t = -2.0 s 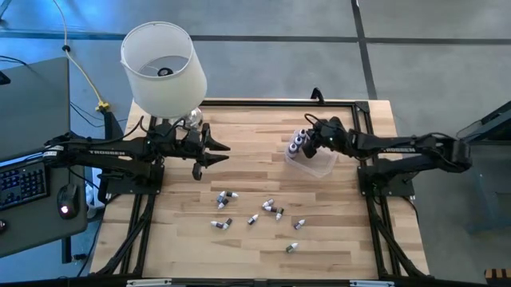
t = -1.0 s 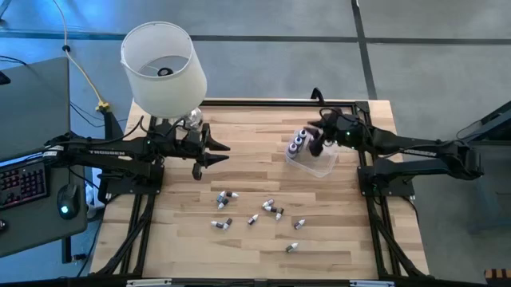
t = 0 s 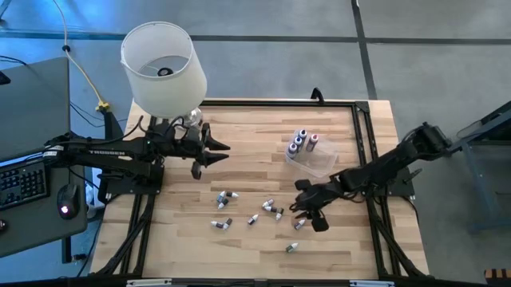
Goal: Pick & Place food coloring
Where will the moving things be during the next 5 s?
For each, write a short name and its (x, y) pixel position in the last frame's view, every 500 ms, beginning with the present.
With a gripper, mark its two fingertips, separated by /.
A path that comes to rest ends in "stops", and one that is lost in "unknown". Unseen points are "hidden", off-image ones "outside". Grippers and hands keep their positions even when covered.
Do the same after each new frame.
robot's right gripper: (295, 218)/(293, 213) (302, 229)/(298, 221) (304, 226)/(300, 218) (302, 226)/(299, 220) (299, 217)/(298, 214) (320, 165)/(318, 162) (325, 149)/(322, 147) (330, 145)/(327, 143) (326, 147)/(322, 146) (325, 146)/(321, 142) (311, 164)/(310, 158)

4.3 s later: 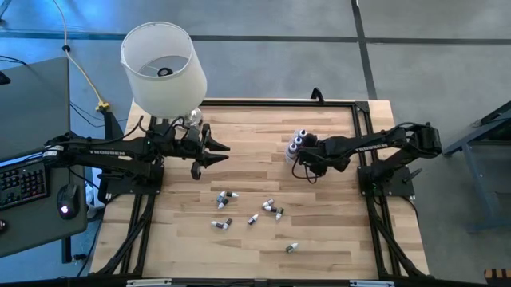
small olive food coloring bottle: (279, 214) (279, 214) (279, 214) (279, 214) (279, 214) (279, 211) (289, 177) hidden hidden hidden hidden
robot's left gripper: (230, 149)/(229, 156) (230, 149)/(229, 156) (230, 155)/(229, 162) (223, 166)/(223, 172) (225, 163)/(224, 169) (225, 163)/(224, 169) (223, 163)/(223, 169) (223, 170)/(224, 176) (226, 177)/(226, 182) (225, 183)/(224, 189) (223, 187)/(223, 191)
robot's right gripper: (325, 150)/(321, 148) (317, 154)/(314, 150) (288, 176)/(287, 170) (284, 211)/(281, 206) (280, 218)/(277, 213) (280, 212)/(278, 208) (282, 189)/(281, 185) (302, 158)/(304, 154) (304, 160)/(305, 156) (302, 160)/(303, 156) (299, 159)/(302, 151)

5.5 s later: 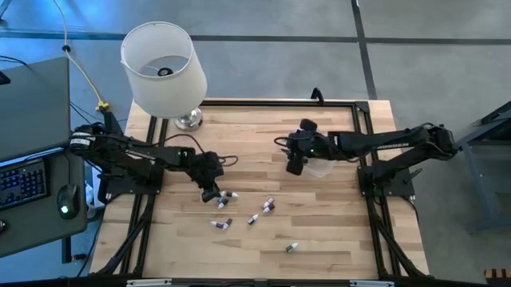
small blue food coloring bottle: (221, 197) (221, 197) (221, 197) hidden (228, 193) (251, 181) (276, 167) hidden hidden (301, 154) (301, 154)
robot's left gripper: (220, 192)/(221, 197) (216, 192)/(218, 198) (217, 192)/(220, 197) (221, 195)/(223, 201) (223, 195)/(224, 198) (248, 177)/(249, 180) (295, 158)/(296, 162) (310, 153)/(311, 157) (305, 156)/(306, 164) (277, 166)/(277, 174) (227, 161)/(230, 170)
robot's right gripper: (282, 149)/(285, 140) (269, 153)/(271, 143) (268, 155)/(271, 145) (269, 158)/(272, 148) (270, 158)/(273, 149) (301, 170)/(304, 162) (316, 189)/(320, 182) (322, 192)/(324, 184) (319, 191)/(321, 184) (317, 188)/(318, 179) (305, 171)/(307, 162)

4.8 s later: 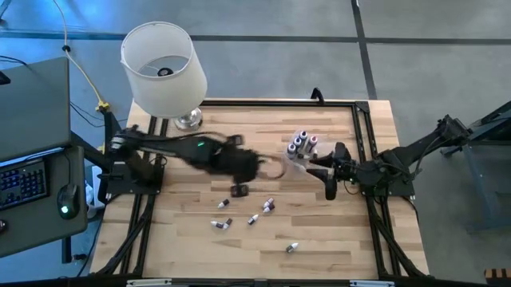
small dark food coloring bottle: (269, 209) (269, 209) (269, 209) (269, 209) (269, 209) (269, 208) (269, 208) (283, 185) hidden hidden hidden
robot's left gripper: (249, 162)/(250, 171) (213, 172)/(215, 181) (227, 186)/(226, 194) (227, 184)/(226, 192) (227, 188)/(225, 197) (228, 188)/(226, 196) (231, 188)/(229, 196) (231, 188)/(229, 197) (231, 188)/(230, 196) (231, 190)/(231, 198) (235, 188)/(236, 195)
robot's right gripper: (307, 170)/(310, 161) (305, 163)/(309, 154) (285, 181)/(285, 171) (268, 205)/(267, 196) (271, 215)/(270, 206) (271, 215)/(271, 205) (271, 214)/(270, 208) (269, 206)/(269, 202) (309, 162)/(312, 159) (311, 160)/(315, 155) (292, 181)/(294, 174)

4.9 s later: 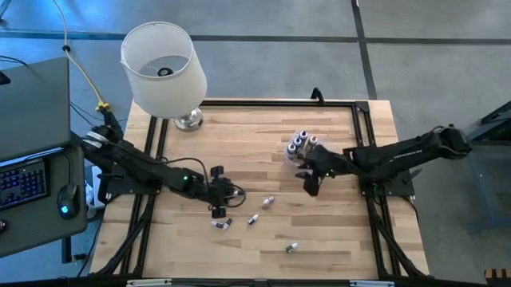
small brown food coloring bottle: (237, 193) (239, 193) (240, 193) (261, 185) (282, 176) (303, 168) (307, 168) (312, 167) stops
robot's left gripper: (234, 189)/(235, 197) (239, 191)/(239, 198) (240, 193)/(240, 196) (245, 191)/(245, 194) (260, 176)/(261, 180) (301, 166)/(301, 170) (309, 156)/(310, 160) (300, 161)/(301, 169) (263, 158)/(261, 168) (231, 165)/(230, 175) (223, 181)/(222, 190)
robot's right gripper: (296, 175)/(298, 168) (284, 191)/(285, 183) (270, 202)/(270, 194) (267, 204)/(267, 196) (282, 189)/(282, 180) (311, 174)/(313, 166) (316, 171)/(319, 163) (312, 181)/(314, 174) (305, 201)/(304, 193) (290, 244)/(286, 235) (294, 253)/(290, 245)

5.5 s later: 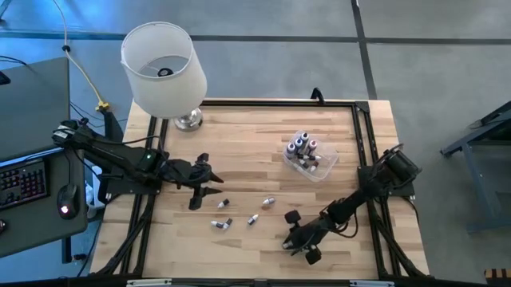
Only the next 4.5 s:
small green food coloring bottle: (289, 244) hidden hidden hidden (304, 168) (304, 168) (304, 168) (304, 168) hidden hidden
small black food coloring bottle: (224, 204) (224, 204) (224, 204) (224, 204) (224, 204) (224, 204) hidden hidden (311, 162) (311, 164)
robot's left gripper: (223, 183)/(222, 192) (223, 183)/(222, 192) (224, 180)/(223, 189) (220, 187)/(220, 195) (221, 195)/(222, 203) (224, 200)/(225, 208) (229, 201)/(230, 204) (275, 173)/(276, 177) (307, 162)/(307, 165) (307, 160)/(308, 167)
robot's right gripper: (285, 245)/(284, 242) (277, 196)/(278, 191) (303, 166)/(306, 162) (282, 176)/(284, 169) (273, 194)/(273, 186) (272, 193)/(272, 185) (286, 226)/(282, 219) (329, 242)/(322, 236) (321, 203)/(321, 196) (322, 204)/(322, 197)

